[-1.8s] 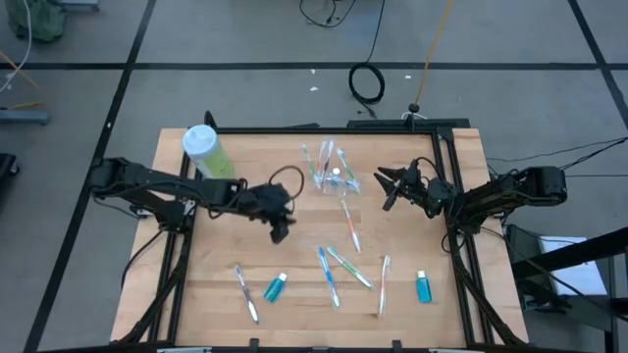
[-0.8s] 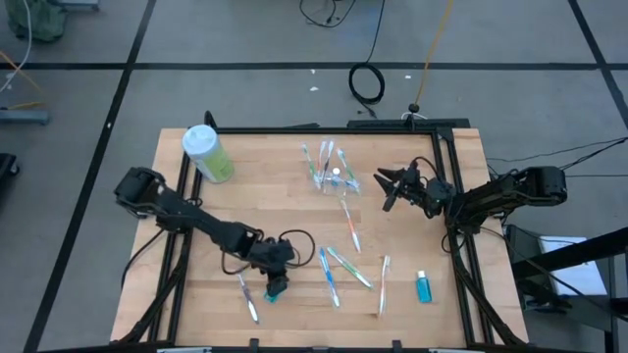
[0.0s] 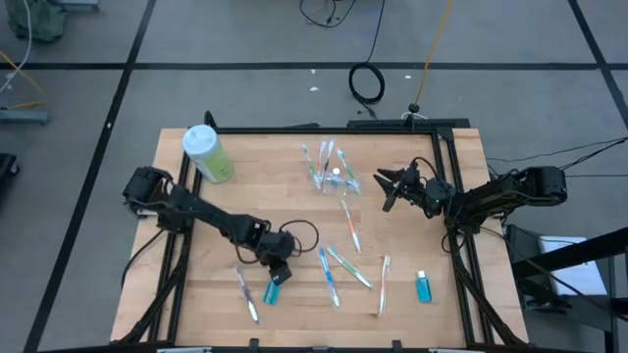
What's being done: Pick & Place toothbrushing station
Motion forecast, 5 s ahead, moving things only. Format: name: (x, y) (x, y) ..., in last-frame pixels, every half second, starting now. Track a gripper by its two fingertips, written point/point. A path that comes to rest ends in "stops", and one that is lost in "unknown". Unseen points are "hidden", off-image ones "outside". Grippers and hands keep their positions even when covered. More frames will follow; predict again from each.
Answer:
robot's left gripper: (281, 266)/(285, 273) (270, 271)/(275, 277) (268, 274)/(274, 279) (261, 284)/(268, 288) (262, 281)/(270, 284) (271, 277)/(277, 282) (273, 281)/(267, 289) (275, 281)/(266, 284) (278, 277)/(269, 277) (294, 278)/(289, 288) (279, 285)/(285, 292)

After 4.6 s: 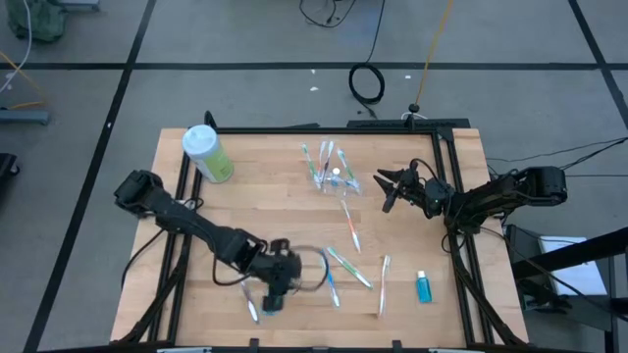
small teal mouthwash bottle: (269, 301) (269, 301) (270, 300) (270, 300) (271, 300) (272, 299) (277, 288) (297, 235) hidden hidden hidden
robot's left gripper: (295, 277)/(294, 288) (277, 281)/(283, 289) (268, 277)/(280, 285) (263, 286)/(277, 292) (266, 287)/(278, 291) (270, 286)/(276, 288) (277, 274)/(283, 277) (302, 221)/(307, 225) (330, 157)/(336, 161) (331, 161)/(336, 164) (335, 164)/(340, 168)
robot's right gripper: (373, 175)/(377, 171) (374, 174)/(377, 169) (377, 167)/(381, 162) (380, 163)/(384, 157) stops

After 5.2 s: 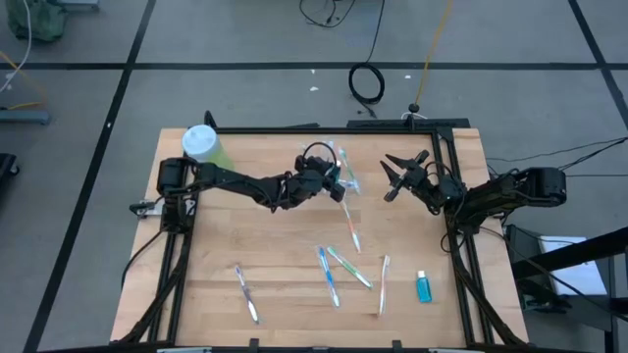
orange and white toothbrush: (351, 227) (351, 227) (351, 227) (351, 227) (351, 227) (352, 227) (353, 228) hidden (351, 189) (348, 175) (348, 163)
robot's left gripper: (335, 163)/(340, 167) (333, 162)/(341, 168) (331, 157)/(340, 165) (303, 155)/(311, 164) (266, 161)/(272, 170) stops
robot's right gripper: (381, 160)/(385, 155) (381, 160)/(385, 155) (381, 160)/(385, 155) (375, 165)/(377, 159) (337, 200)/(339, 193) (343, 222)/(346, 212) (346, 220)/(352, 211) (350, 219)/(351, 217) (346, 182)/(346, 182) (345, 157)/(345, 157) (352, 156)/(352, 156)

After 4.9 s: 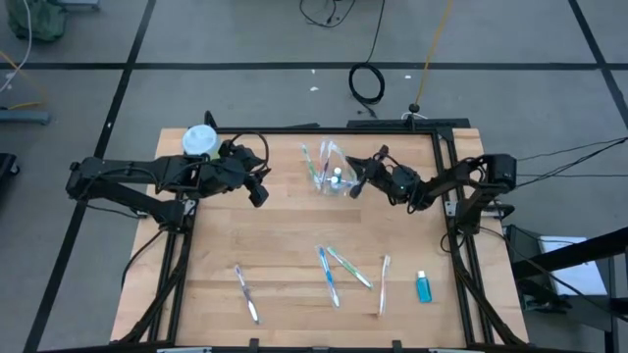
small teal mouthwash bottle: (336, 183) (336, 183) (336, 183) (336, 183) (336, 183) (339, 181) (347, 180) stops
orange and white toothbrush: (345, 163) (359, 164) (354, 162) (354, 161) (354, 159) (355, 161) (364, 167) stops
clear holder with toothbrushes: (337, 182) (337, 182) (337, 182) (337, 182) (337, 182) (340, 180) (347, 180) stops
robot's left gripper: (266, 160)/(271, 168) (266, 161)/(271, 168) (270, 168)/(275, 176) (279, 179)/(284, 186) (279, 178)/(283, 186) (279, 178)/(283, 186) (279, 178)/(284, 186) (279, 179)/(284, 186) (265, 212)/(269, 219) (245, 254)/(252, 260) (228, 272)/(247, 278)
robot's right gripper: (347, 157)/(347, 157) (364, 169)/(365, 167) (361, 172)/(363, 168) (349, 152)/(355, 146) (349, 153)/(356, 146) (347, 153)/(348, 152) (367, 158)/(368, 158) (365, 165)/(368, 162) (366, 163)/(372, 157) (367, 160)/(373, 154) (368, 155)/(375, 150)

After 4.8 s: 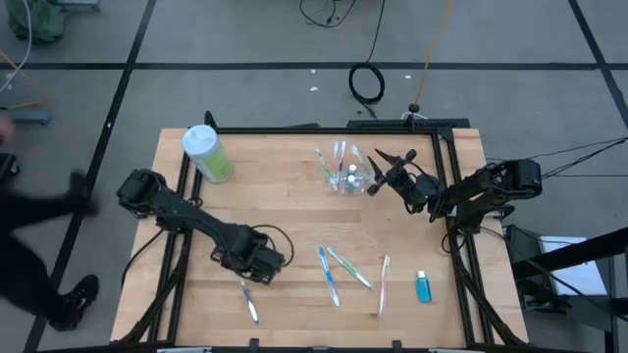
purple and white toothbrush: (247, 294) (247, 295) (247, 296) (263, 233) (296, 168) (334, 161) (337, 164) stops
robot's left gripper: (233, 269)/(247, 276) (226, 279)/(245, 285) (246, 280)/(249, 282) (274, 223)/(275, 223) (301, 166)/(301, 166) (337, 151)/(337, 151) (336, 160)/(337, 161) (327, 152)/(335, 161) (296, 154)/(304, 167) (290, 169)/(295, 183) (294, 184)/(298, 197)
robot's right gripper: (368, 156)/(375, 150) (368, 155)/(375, 150) (368, 155)/(375, 150) (368, 155)/(375, 150) (369, 154)/(376, 148) (369, 154)/(376, 148) (370, 153)/(376, 147) (369, 155)/(375, 150) (374, 170)/(379, 162) (337, 220)/(338, 210) (339, 253)/(340, 241)

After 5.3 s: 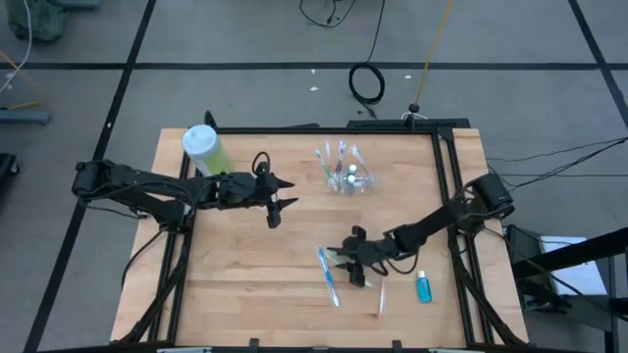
green and white toothbrush: (348, 268) (346, 260) (355, 209) (367, 160) (363, 147) (362, 153) (363, 162) (365, 171) stops
robot's right gripper: (336, 266)/(337, 255) (333, 261)/(334, 257) (337, 214)/(337, 214) (366, 153)/(366, 153) (359, 134)/(359, 134) (360, 144)/(360, 144) (363, 151)/(364, 150) (368, 165)/(371, 162) (369, 172)/(371, 170) (371, 167)/(373, 164) (361, 162)/(367, 153)

